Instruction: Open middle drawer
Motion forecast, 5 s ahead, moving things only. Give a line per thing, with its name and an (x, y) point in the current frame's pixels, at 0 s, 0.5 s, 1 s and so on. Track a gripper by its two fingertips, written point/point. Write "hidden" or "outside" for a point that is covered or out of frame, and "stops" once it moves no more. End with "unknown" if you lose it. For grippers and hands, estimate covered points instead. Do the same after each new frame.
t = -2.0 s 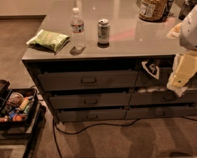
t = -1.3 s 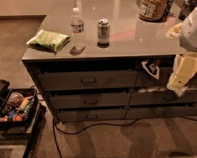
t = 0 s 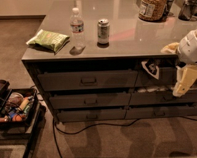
robot gripper: (162, 51)/(175, 94) (152, 63)/(163, 106) (143, 75)/(150, 118) (137, 76)/(139, 116) (132, 77)/(129, 115) (131, 76)/(127, 113) (128, 81)/(125, 116) (125, 93)/(121, 126) (124, 99)/(117, 130) (121, 94)/(115, 122) (120, 94)/(115, 122)

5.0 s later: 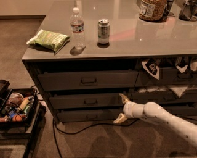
robot gripper: (120, 94)/(115, 122) (114, 92)/(112, 119) (112, 91)/(111, 117) (110, 90)/(110, 116) (109, 89)/(109, 114) (108, 89)/(108, 114) (106, 89)/(107, 114) (106, 89)/(107, 115) (106, 89)/(107, 114) (107, 89)/(107, 113) (109, 89)/(110, 112)

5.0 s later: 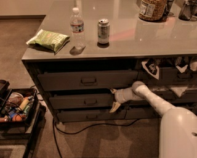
robot gripper: (109, 89)/(110, 112) (110, 89)/(111, 112) (109, 89)/(111, 112) (109, 91)/(111, 116) (107, 93)/(109, 118) (108, 92)/(108, 117) (108, 91)/(108, 116) (109, 90)/(109, 114) (110, 89)/(109, 113) (109, 89)/(109, 113) (108, 91)/(107, 109)

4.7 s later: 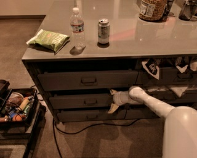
robot gripper: (109, 89)/(109, 113) (107, 92)/(107, 107) (106, 92)/(106, 104) (106, 93)/(106, 102) stops

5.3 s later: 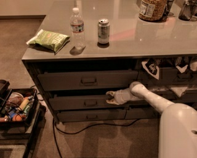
dark gray drawer: (90, 101) (90, 101) (89, 102) (90, 102) (90, 103) (90, 105) (90, 106) (90, 107) (90, 108) stops
robot gripper: (106, 94)/(106, 101) (105, 95)/(106, 102) (104, 96)/(105, 103) (104, 96)/(105, 103) (105, 98)/(106, 105) (105, 100)/(106, 107) (106, 102)/(107, 109) (107, 106)/(108, 111) (107, 109)/(108, 114) (107, 110)/(108, 114) (107, 110)/(108, 116)

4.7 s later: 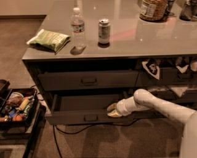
robot gripper: (107, 110)/(108, 114) (107, 111)/(107, 116) (108, 106)/(109, 122) (110, 99)/(112, 127) (113, 98)/(114, 128) (115, 100)/(114, 127) (112, 106)/(111, 120) (110, 111)/(110, 114) (107, 110)/(107, 112) (104, 110)/(104, 112) (104, 111)/(104, 113)

